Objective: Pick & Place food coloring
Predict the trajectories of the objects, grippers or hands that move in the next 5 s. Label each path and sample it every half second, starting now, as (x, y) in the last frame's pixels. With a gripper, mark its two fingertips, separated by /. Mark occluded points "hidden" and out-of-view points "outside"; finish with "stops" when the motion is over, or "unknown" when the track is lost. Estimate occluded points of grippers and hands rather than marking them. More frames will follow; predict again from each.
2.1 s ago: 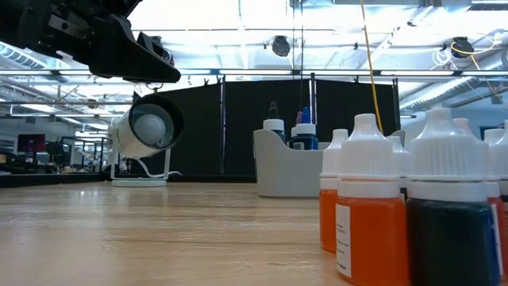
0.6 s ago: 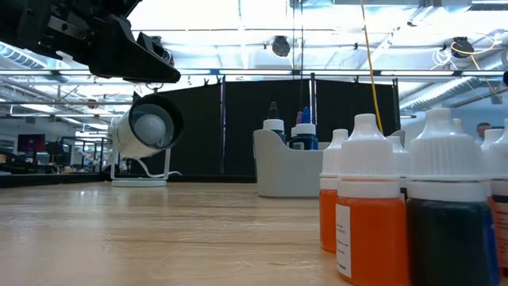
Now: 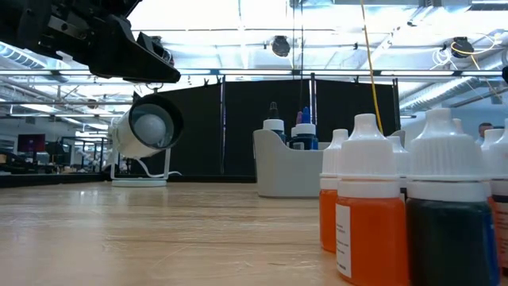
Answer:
robot's right gripper: outside outside outside (333, 88)/(336, 90) (325, 125)/(328, 126) (326, 142)/(329, 143) (328, 147)/(330, 146) (330, 155)/(333, 156) (329, 156)/(333, 157) (329, 157)/(333, 157) (314, 133)/(318, 135)

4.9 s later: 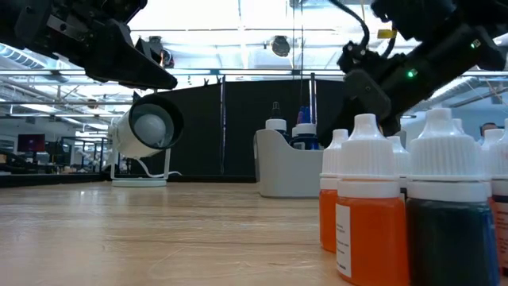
robot's left gripper: (180, 84)/(175, 82) (179, 85)/(175, 83) (178, 73)/(173, 71) outside (323, 38)/(338, 5) (325, 42)/outside (314, 74)/outside (326, 87)/(356, 42) (314, 70)/outside (366, 12)/outside (361, 107)/(402, 74)
robot's right gripper: (320, 148)/(324, 148) (328, 45)/(328, 48) outside/(403, 0) (404, 17)/(404, 17) outside outside outside (505, 6)/(505, 6) (505, 6)/(505, 6) (503, 7)/(503, 7) (503, 10)/(503, 10)

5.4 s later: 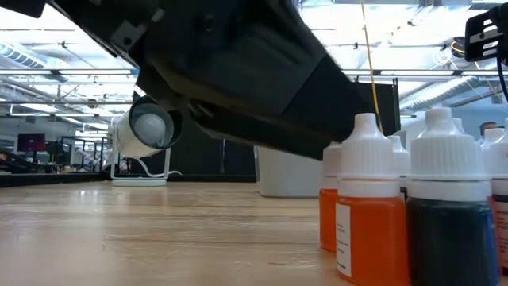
orange food coloring bottle: (341, 194) (341, 194) (341, 194) (341, 194) (341, 194) (321, 150) (298, 95) (274, 40) (307, 70) (341, 100) (367, 124)
robot's left gripper: (342, 151)/(373, 135) (331, 168)/(356, 161) (332, 167)/(356, 160) (336, 163)/(359, 159) (339, 167)/(362, 163) (343, 170)/(354, 168) (345, 175)/(351, 173) (293, 22)/(294, 11) (381, 5)/outside (379, 99)/(385, 98) (372, 99)/(377, 98)

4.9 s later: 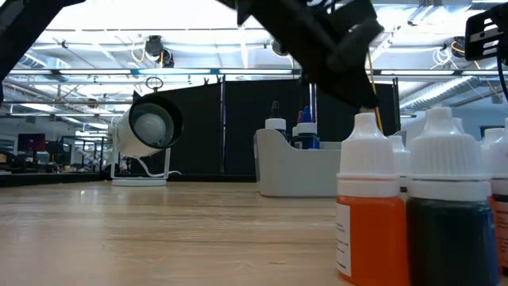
robot's left gripper: (372, 106)/(377, 106) (374, 114)/(380, 113) (376, 137)/(381, 138) (375, 146)/(381, 147) (375, 147)/(382, 147) (373, 149)/(387, 148) (321, 12)/(327, 4) (201, 59)/(200, 59) (222, 74)/(221, 73) (226, 62)/(225, 60) (226, 62)/(225, 60)
robot's right gripper: (504, 9)/(504, 9) (504, 5)/(504, 5) (504, 3)/(504, 3) (504, 3)/(504, 3) (505, 3)/(505, 3) (505, 3)/(505, 3) (505, 4)/(505, 4) (506, 18)/(506, 18) outside outside (459, 39)/(445, 44)

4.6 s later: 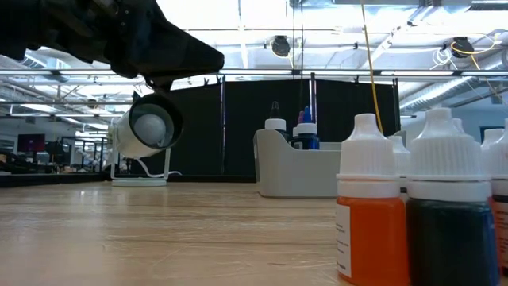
robot's right gripper: outside (433, 23)/(407, 37) (446, 95)/(393, 109) (446, 120)/(404, 128) (442, 108)/(401, 119) (437, 155)/(397, 160) (447, 171)/(405, 173) (451, 177)/(408, 178) (451, 177)/(408, 178) (445, 177)/(413, 177) (434, 171)/(417, 171)

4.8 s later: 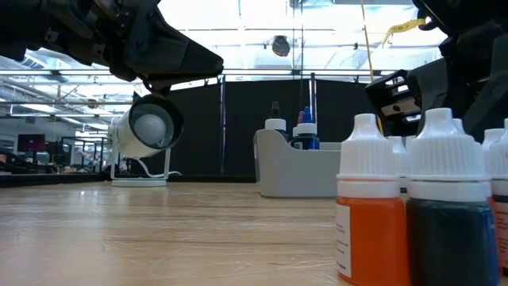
purple food coloring bottle: hidden hidden (407, 96) (356, 107) (341, 136) (340, 153) hidden hidden hidden hidden hidden
gray plastic caddy: (330, 165) (330, 165) (330, 165) (330, 165) (330, 165) (331, 165) (337, 165) (343, 165) stops
robot's left gripper: (225, 68)/(224, 64) (225, 68)/(224, 64) (225, 70)/(224, 66) (227, 73)/(226, 69) (230, 76)/(229, 72) (234, 75)/(233, 71) stops
robot's right gripper: (436, 176)/(419, 176) (430, 162)/(415, 162) (405, 46)/(394, 51) (338, 62)/(337, 63) (341, 134)/(341, 134) (337, 144)/(337, 144) (333, 159)/(333, 159) (334, 160)/(335, 160) (336, 126)/(336, 127) (397, 134)/(397, 133) (403, 173)/(403, 173)

